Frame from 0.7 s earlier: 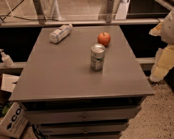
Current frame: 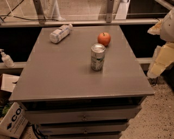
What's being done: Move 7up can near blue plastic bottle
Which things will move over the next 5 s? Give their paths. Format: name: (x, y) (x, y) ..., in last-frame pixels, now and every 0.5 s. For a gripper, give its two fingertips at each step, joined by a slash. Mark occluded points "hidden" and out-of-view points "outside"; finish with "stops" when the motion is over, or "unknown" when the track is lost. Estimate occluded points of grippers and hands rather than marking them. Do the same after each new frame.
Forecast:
robot gripper: (150, 76)/(148, 32) (142, 75)/(142, 35) (134, 75)/(137, 39) (126, 74)/(131, 42) (119, 76)/(123, 44) (114, 76)/(118, 45) (114, 77)/(118, 46) (106, 75)/(113, 45) (98, 72)/(108, 46) (93, 66)/(103, 49) (91, 60)/(99, 48)

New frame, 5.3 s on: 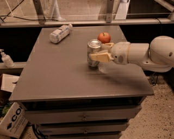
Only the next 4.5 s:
silver 7up can: (94, 53) (91, 45) (87, 38) (83, 32) (77, 29) (71, 28) (67, 30) (66, 31) (65, 33) (64, 33)
robot gripper: (90, 56)/(97, 46) (87, 48)/(93, 39) (83, 39)/(90, 32) (79, 33)/(85, 26) (73, 30)/(79, 24) (67, 29)/(73, 23) (62, 30)/(69, 25) (61, 32)/(68, 26) (61, 33)/(67, 27) (62, 38)/(69, 24)

